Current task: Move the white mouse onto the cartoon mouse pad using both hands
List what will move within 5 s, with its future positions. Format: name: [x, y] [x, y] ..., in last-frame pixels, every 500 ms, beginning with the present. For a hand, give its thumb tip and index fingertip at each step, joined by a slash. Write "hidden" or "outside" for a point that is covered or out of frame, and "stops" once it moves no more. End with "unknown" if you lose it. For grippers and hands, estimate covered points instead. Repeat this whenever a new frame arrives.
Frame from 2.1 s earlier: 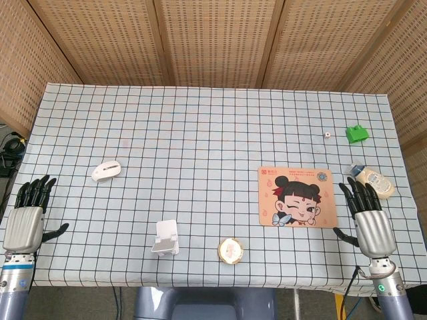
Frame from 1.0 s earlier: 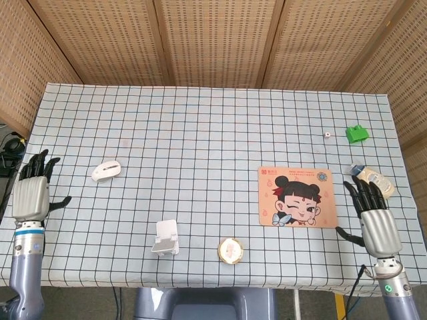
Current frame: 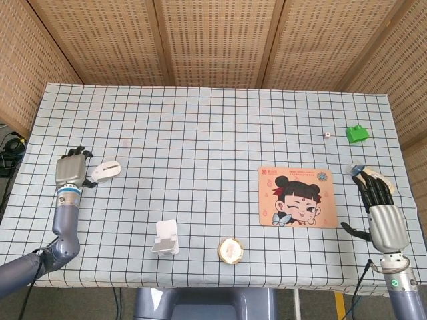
white computer mouse: [106, 171] [106, 171] [108, 170] [122, 161] [164, 154] [212, 160] [238, 173] [244, 178] stops
left robot hand: [96, 184]/[93, 156] [105, 184]/[103, 159] [112, 182]/[110, 159] [123, 173]/[123, 150] [163, 166]/[167, 142] [209, 172]/[218, 148] [233, 185]/[246, 158] [225, 185]/[237, 153] [189, 181]/[197, 142] [110, 191]/[106, 147] [81, 204]/[71, 161]
right robot hand: [341, 223]/[352, 177] [342, 222]/[353, 176] [342, 222]/[355, 176] [342, 222]/[355, 176] [347, 219]/[362, 173] [353, 216]/[372, 170] [357, 215]/[377, 168] [357, 216]/[376, 169] [355, 216]/[373, 170] [351, 212]/[367, 167] [321, 199]/[329, 154]

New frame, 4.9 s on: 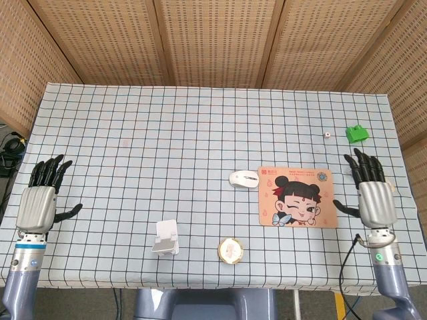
white computer mouse: [244, 179] [244, 179] [244, 179] [244, 179] [244, 179] [244, 180] [249, 182] [267, 184] [283, 194] [288, 203] [292, 202]
left robot hand: [81, 205]/[72, 161] [79, 203]/[67, 159] [79, 202]/[67, 159] [78, 201]/[66, 157] [79, 201]/[67, 158] [80, 201]/[68, 158] [82, 202]/[71, 159] [84, 204]/[75, 161] [88, 206]/[80, 163] [89, 206]/[83, 164] [91, 207]/[86, 165]
right robot hand: [334, 201]/[344, 155] [270, 191]/[268, 149] [254, 193]/[251, 152] [250, 193]/[247, 153] [247, 193]/[244, 162] [246, 193]/[242, 168] [253, 193]/[249, 170] [274, 194]/[265, 172] [292, 203]/[278, 182] [299, 210]/[280, 190] [304, 208]/[281, 189]

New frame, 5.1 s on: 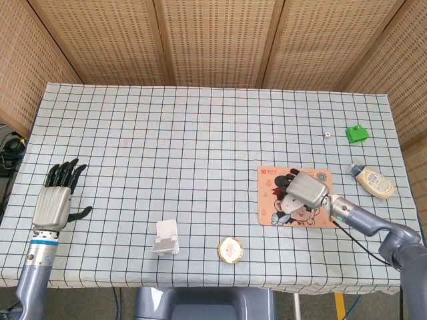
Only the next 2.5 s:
right robot hand: [305, 207]/[281, 189] [306, 205]/[282, 186] [304, 207]/[274, 181] [300, 208]/[263, 175] [296, 208]/[263, 178] [302, 193]/[281, 160]

